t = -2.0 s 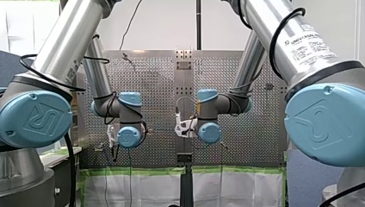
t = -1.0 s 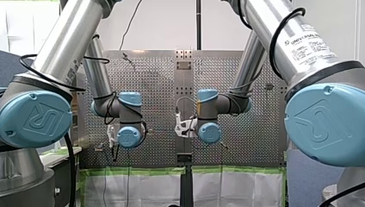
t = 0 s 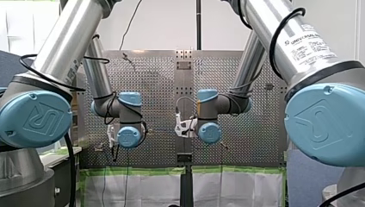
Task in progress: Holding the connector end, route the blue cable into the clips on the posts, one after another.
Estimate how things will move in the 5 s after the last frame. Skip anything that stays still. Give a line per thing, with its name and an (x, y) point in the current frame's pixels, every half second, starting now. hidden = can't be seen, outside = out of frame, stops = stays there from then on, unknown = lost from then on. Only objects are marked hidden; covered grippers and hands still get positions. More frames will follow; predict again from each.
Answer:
blue cable: (132, 146) (133, 146) (133, 146) (132, 146) (133, 146) (132, 147) (132, 149) (132, 150) (131, 145) (128, 133) (124, 124)
robot's left gripper: (144, 126) (144, 126) (144, 126) (144, 126) (143, 126) (143, 126) (143, 130) (142, 133) (145, 127) (139, 118) (135, 102)
robot's right gripper: (194, 123) (194, 123) (194, 123) (194, 123) (194, 123) (196, 138) (196, 138) (196, 138) (196, 128) (189, 101) (184, 83)

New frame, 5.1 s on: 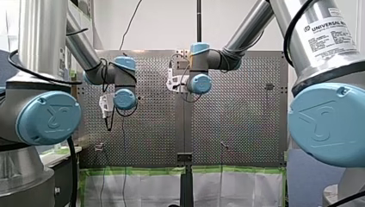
blue cable: (123, 122) (116, 116) (114, 112) (112, 109) (108, 107) stops
robot's left gripper: (133, 100) (126, 75) (123, 63) (121, 57) (114, 55) (116, 53) (115, 56) (117, 56) (117, 58) stops
robot's right gripper: (184, 84) (176, 74) (170, 63) (168, 58) (160, 57) (157, 53) (160, 53) (161, 54) (163, 55) (167, 60) (169, 55)

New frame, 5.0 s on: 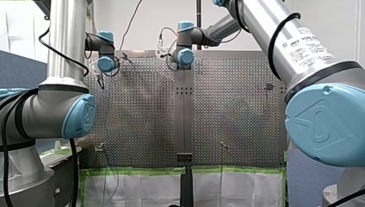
blue cable: (106, 107) (105, 107) (106, 107) (109, 107) (112, 107) (114, 107) (115, 108) stops
robot's left gripper: (117, 61) (118, 62) (116, 64) (118, 65) (118, 73) (115, 68) (116, 56) (121, 51) (122, 53) stops

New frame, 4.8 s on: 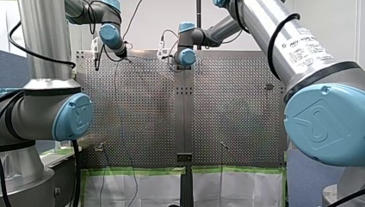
blue cable: (117, 110) (117, 110) (117, 110) (117, 110) (118, 110) (118, 110) (118, 110) (118, 110) (118, 110) (115, 105) (110, 98)
robot's left gripper: (124, 52) (123, 52) (124, 53) (133, 53) (138, 55) (140, 57) (139, 57) (139, 55) (139, 55) (142, 61) (149, 75)
robot's right gripper: (170, 58) (170, 58) (170, 59) (170, 59) (170, 58) (170, 58) (171, 59) (171, 59) (171, 59) (173, 63) (180, 77)

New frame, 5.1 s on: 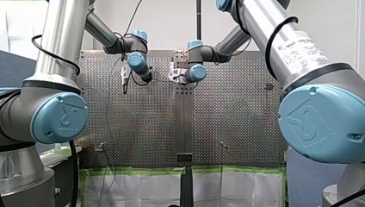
blue cable: (109, 96) (108, 91) (113, 94) (117, 96) (120, 98) (124, 100) (130, 103) (133, 105) (136, 107) (140, 109) (142, 109)
robot's left gripper: (150, 77) (155, 88) (160, 104) (167, 118) (169, 130) (176, 138) (182, 145) (189, 146) (192, 143) (196, 154) (201, 157)
robot's right gripper: (181, 80) (187, 94) (189, 111) (194, 127) (203, 133) (208, 148) (217, 155) (225, 156) (235, 155) (239, 154) (241, 154)

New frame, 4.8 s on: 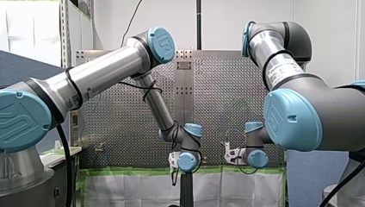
blue cable: (141, 109) (143, 109) (144, 109) (146, 108) (147, 107) (148, 107) stops
robot's left gripper: (199, 156) (205, 161) (210, 156) (217, 145) (220, 147) (218, 147) (219, 153) (219, 161) (225, 161) (227, 154) (222, 153)
robot's right gripper: (240, 154) (244, 153) (247, 150) (255, 149) (260, 148) (263, 145) (262, 146) (263, 151) (261, 155) (260, 154) (258, 150)

